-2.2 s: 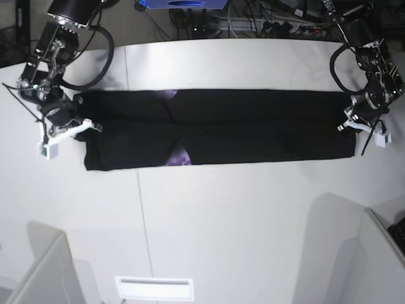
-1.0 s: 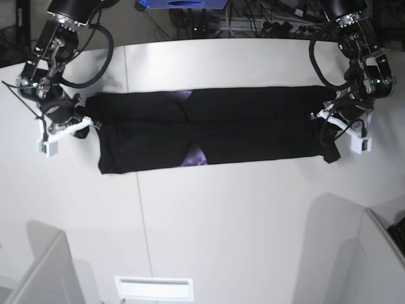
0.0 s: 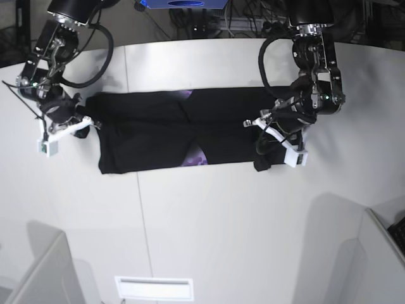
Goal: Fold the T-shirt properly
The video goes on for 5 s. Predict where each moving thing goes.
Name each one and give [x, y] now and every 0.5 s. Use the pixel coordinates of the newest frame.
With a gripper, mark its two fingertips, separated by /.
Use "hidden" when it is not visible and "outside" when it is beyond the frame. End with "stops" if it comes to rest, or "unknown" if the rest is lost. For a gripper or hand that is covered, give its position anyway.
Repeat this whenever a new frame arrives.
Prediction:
robot's left gripper: [253, 142]/[251, 142] [232, 140]/[229, 140] [226, 143]/[224, 143] [226, 140]/[222, 140] [209, 140]/[185, 139] [265, 155]/[261, 156] [334, 122]/[334, 122] [333, 126]/[333, 126] [301, 125]/[301, 125] [283, 126]/[283, 126] [270, 130]/[270, 130]
robot's right gripper: [83, 140]/[83, 140] [83, 139]/[83, 139] [83, 140]/[82, 139] [83, 140]/[82, 140] [84, 136]/[84, 136] [96, 154]/[88, 151] [108, 157]/[88, 148] [117, 148]/[98, 140] [129, 145]/[110, 140] [121, 137]/[120, 136] [120, 153]/[118, 153]

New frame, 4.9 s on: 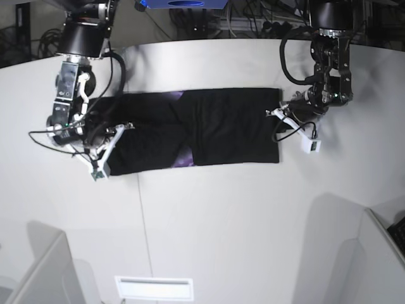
black printed T-shirt: [189, 129] [196, 136] [209, 136] [224, 135] [234, 134] stops
robot's left gripper: [272, 128]/[272, 128] [270, 132]/[270, 132] [276, 132]/[276, 132] [281, 133]/[281, 133] [284, 137]/[284, 137] [278, 141]/[278, 141] [279, 141]/[279, 141] [283, 139]/[283, 139] [322, 121]/[322, 121] [344, 110]/[343, 110] [344, 110]/[344, 110]
robot's right gripper: [116, 147]/[114, 147] [145, 160]/[142, 160] [171, 162]/[169, 163] [206, 159]/[204, 160] [236, 151]/[234, 152] [251, 137]/[249, 139] [265, 143]/[263, 144] [263, 141]/[261, 143] [261, 138]/[259, 140] [262, 144]/[260, 145] [261, 143]/[259, 144]

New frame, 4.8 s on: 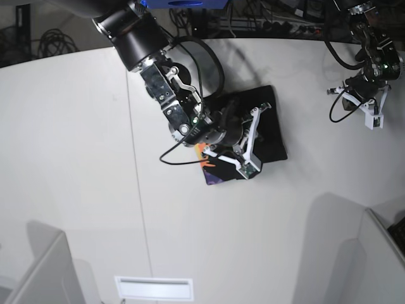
black printed T-shirt: [234, 135] [234, 135] [236, 133] [239, 130] [242, 129] [242, 129] [241, 129] [241, 129] [239, 127] [228, 127] [212, 122]
robot's left gripper: [344, 110]/[344, 110] [344, 110]/[344, 110] [345, 110]/[344, 110] [346, 111]/[346, 111] [357, 109]/[357, 109] [329, 124]/[329, 124] [315, 127]/[287, 128] [275, 135]/[250, 138] [258, 133]/[251, 135] [250, 134]/[245, 133] [217, 143]/[212, 139]
robot's right gripper: [261, 143]/[259, 144] [264, 136]/[254, 142] [277, 127]/[260, 137] [306, 92]/[292, 108] [255, 154]/[245, 160] [196, 161]/[196, 161] [181, 156]/[181, 157] [139, 152]/[139, 152] [102, 144]/[102, 144] [68, 129]/[67, 129] [55, 111]/[54, 111]

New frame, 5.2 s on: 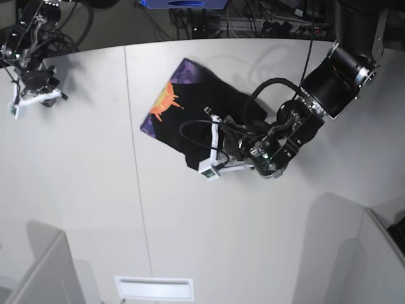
black printed T-shirt: [204, 118] [211, 120] [202, 119] [199, 124] [200, 131] stops
robot's left gripper: [208, 136]/[205, 131] [206, 143]/[206, 136] [190, 137]/[192, 131] [191, 142]/[192, 136] [179, 178]/[185, 142] [257, 223]/[249, 207] [317, 143]/[317, 143] [316, 66]/[316, 66] outside outside [270, 9]/[270, 9]
robot's right gripper: [48, 109]/[48, 109] [49, 109]/[49, 109] [53, 107]/[53, 107] [54, 108]/[53, 107] [54, 107]/[54, 107] [50, 110]/[50, 110] [70, 95]/[69, 95] [82, 45]/[82, 45] outside outside outside

